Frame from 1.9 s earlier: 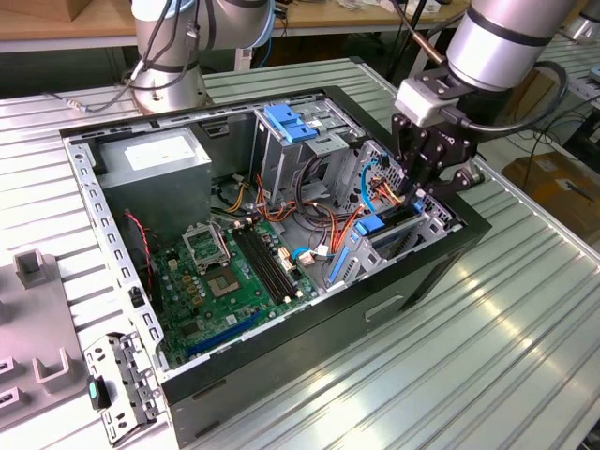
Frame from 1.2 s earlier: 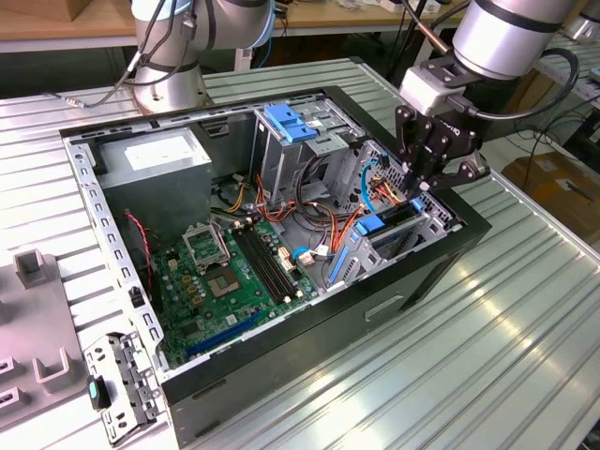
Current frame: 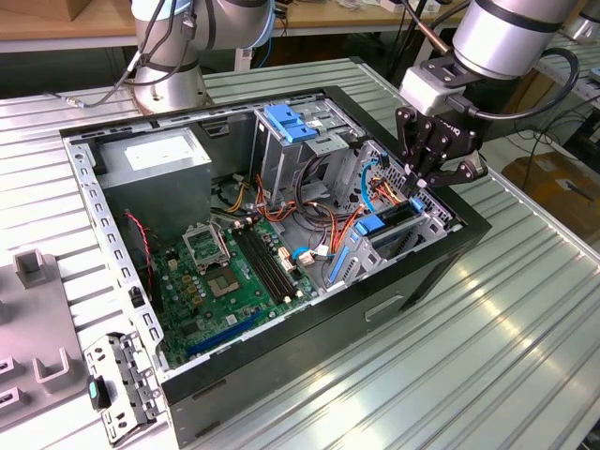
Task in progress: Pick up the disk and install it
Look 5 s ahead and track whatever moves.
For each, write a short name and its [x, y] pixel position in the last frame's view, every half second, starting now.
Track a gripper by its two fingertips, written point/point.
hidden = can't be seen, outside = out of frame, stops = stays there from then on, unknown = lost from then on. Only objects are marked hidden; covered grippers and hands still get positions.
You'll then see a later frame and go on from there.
gripper: [412, 189]/[412, 190] [412, 189]/[412, 190] [410, 190]/[410, 190] [404, 192]/[404, 193] [404, 192]/[404, 193] [408, 185]/[408, 185] [411, 173]/[412, 174] [405, 166]/[405, 166] [393, 157]/[394, 157] [383, 149]/[384, 149] [382, 150]/[383, 150]

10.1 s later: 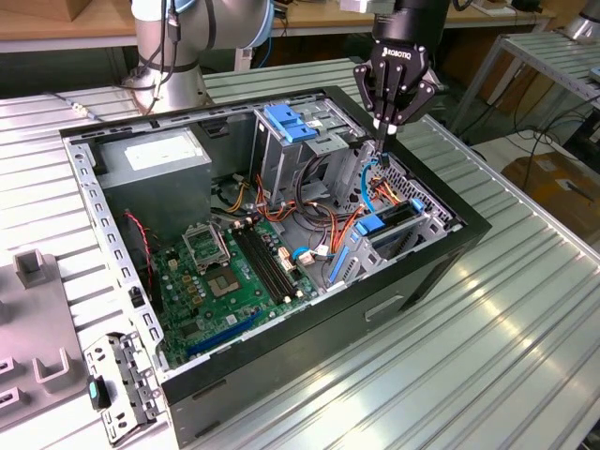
gripper: [386, 149]/[386, 149] [384, 149]/[388, 150] [385, 150]/[391, 152] [380, 154]/[389, 157] [381, 162]/[388, 165] [383, 163]/[387, 164] [386, 168]/[389, 169] [382, 168]/[385, 170] stops

